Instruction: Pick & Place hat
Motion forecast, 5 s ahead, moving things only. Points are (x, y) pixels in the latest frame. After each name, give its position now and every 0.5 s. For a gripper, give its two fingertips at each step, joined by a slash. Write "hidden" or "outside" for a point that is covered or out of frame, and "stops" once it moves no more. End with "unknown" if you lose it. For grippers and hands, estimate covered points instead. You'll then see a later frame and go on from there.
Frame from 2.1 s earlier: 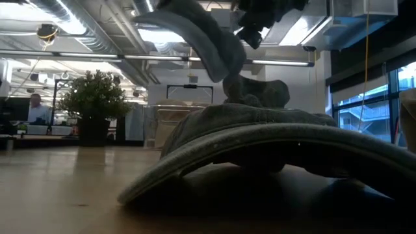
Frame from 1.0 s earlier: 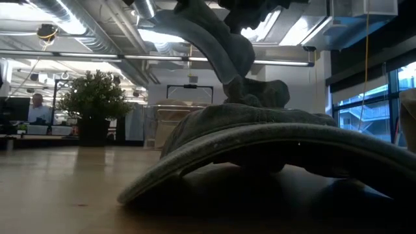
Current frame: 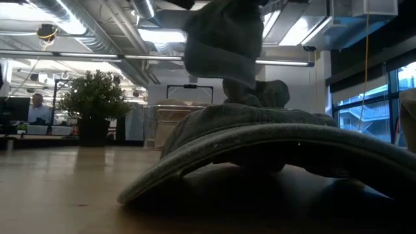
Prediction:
dark gray-green baseball cap: (223, 43) (240, 62) (256, 81) (256, 100) (255, 108) (256, 110) stops
robot's left gripper: (193, 6)/(191, 9) outside (162, 8)/(160, 8) (158, 21)/(156, 22) (158, 22)/(156, 22) (164, 16)/(162, 16) (167, 13)/(166, 12) (176, 0)/outside (178, 6)/(177, 2) (157, 9)/outside outside
robot's right gripper: (234, 15)/(234, 15) (252, 18)/(252, 18) (258, 54)/(258, 54) (261, 79)/(260, 79) (261, 82)/(261, 82) (262, 82)/(261, 82) (260, 68)/(260, 66) (258, 17)/(257, 25) outside outside outside/(378, 82)

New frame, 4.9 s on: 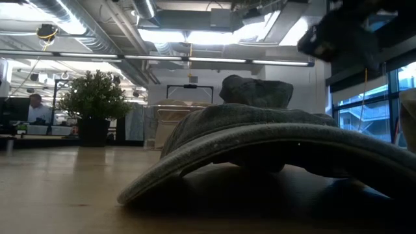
beige baseball cap: (410, 118) (410, 120) hidden hidden (265, 39) (242, 43) (224, 38) (219, 43) (203, 45) (188, 64) (183, 98)
robot's left gripper: outside outside outside outside (186, 2)/outside (203, 13)/outside (207, 22)/(215, 12) (214, 21)/(215, 20) (201, 18)/(201, 18) (185, 36)/(185, 36) (181, 71)/(182, 71)
robot's right gripper: outside/(376, 66) outside/(401, 117) outside outside outside outside outside outside outside outside outside

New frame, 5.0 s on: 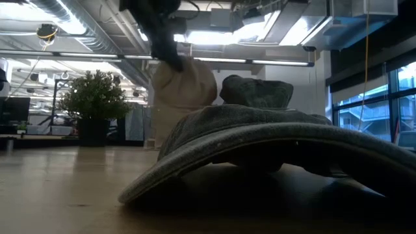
beige baseball cap: (183, 98) (184, 108) stops
dark gray-green baseball cap: (269, 149) (269, 149) (269, 149) (269, 149) (269, 149) (269, 149) (269, 149) (269, 149) (269, 149) (266, 152) (261, 98)
robot's left gripper: (181, 71)/(182, 71) (180, 86)/(180, 86) (176, 83)/(178, 84) (185, 64)/(189, 65) (200, 34)/(203, 27) (189, 5)/outside outside outside outside outside outside
robot's right gripper: outside outside outside outside/(263, 4) outside/(279, 1) (319, 33)/(310, 60) (306, 97)/(310, 120) (318, 118)/(318, 142) (324, 132)/(321, 161) (309, 123)/(308, 140) (296, 53)/(296, 53)

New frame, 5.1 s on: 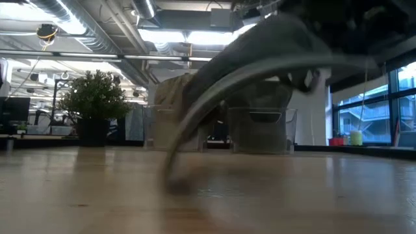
dark gray-green baseball cap: (260, 84) (276, 66) (256, 26) (257, 48) (254, 59) (250, 70) (250, 80) (251, 89) (254, 100) (258, 107) (261, 110)
robot's left gripper: outside outside (184, 12)/(186, 4) (186, 25)/(190, 19) (186, 33)/(190, 29) (185, 38)/(189, 35) stops
robot's right gripper: (288, 23)/(287, 24) (278, 4)/(278, 4) outside (255, 15)/(255, 15) outside (254, 39)/(254, 39) (254, 48)/(254, 48) (256, 61)/(256, 61) (275, 67)/(275, 67) (287, 88)/(287, 89) (288, 95)/(287, 96)

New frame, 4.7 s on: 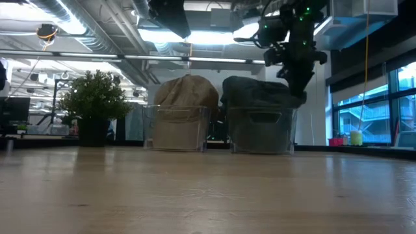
robot's left gripper: (185, 38)/(189, 36) (184, 40)/(188, 38) (182, 39)/(186, 40) (169, 20)/(172, 14) (141, 25)/(143, 18) (126, 50)/(129, 42) (115, 68)/(118, 61) (109, 77)/(114, 71) (109, 79)/(113, 74) stops
robot's right gripper: (294, 101)/(294, 101) (281, 85)/(280, 85) (277, 77)/(275, 78) (294, 23)/(293, 30) (320, 34)/(320, 43) (318, 39)/(316, 50) (322, 45)/(319, 56) (322, 46)/(319, 56) (317, 56)/(315, 65) (316, 73)/(316, 80) (316, 73)/(316, 80)

